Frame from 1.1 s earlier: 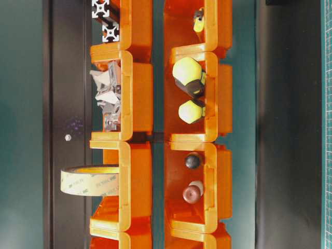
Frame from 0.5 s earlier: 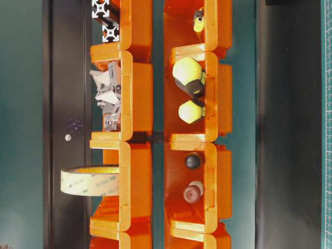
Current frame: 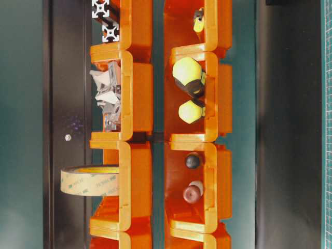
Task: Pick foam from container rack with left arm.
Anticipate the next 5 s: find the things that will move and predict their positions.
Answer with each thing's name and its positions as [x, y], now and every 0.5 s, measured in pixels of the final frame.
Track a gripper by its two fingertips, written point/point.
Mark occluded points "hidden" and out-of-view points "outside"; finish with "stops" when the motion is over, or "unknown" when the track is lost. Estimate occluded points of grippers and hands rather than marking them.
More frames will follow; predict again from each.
roll of 3M foam tape: [99, 180] [99, 180] [99, 180] [99, 180] [99, 180] hidden hidden hidden [143, 178] [260, 185] [273, 172]
black robot gripper: outside [15, 187]/[60, 214] [31, 174]/[73, 205] [48, 160]/[85, 195] [58, 153]/[93, 189] outside outside outside [89, 191]/[120, 178] [235, 179]/[258, 171] [238, 180]/[262, 172]

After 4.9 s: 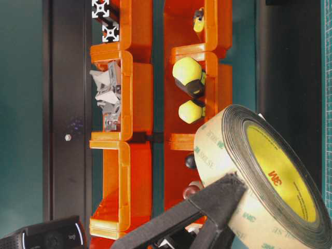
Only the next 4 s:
roll of 3M foam tape: [264, 185] [318, 107] hidden hidden hidden hidden hidden hidden hidden
black robot gripper: [240, 179]/[263, 171] [228, 181]/[257, 174] [182, 180]/[224, 174] [97, 202]/[115, 204] outside outside outside outside outside

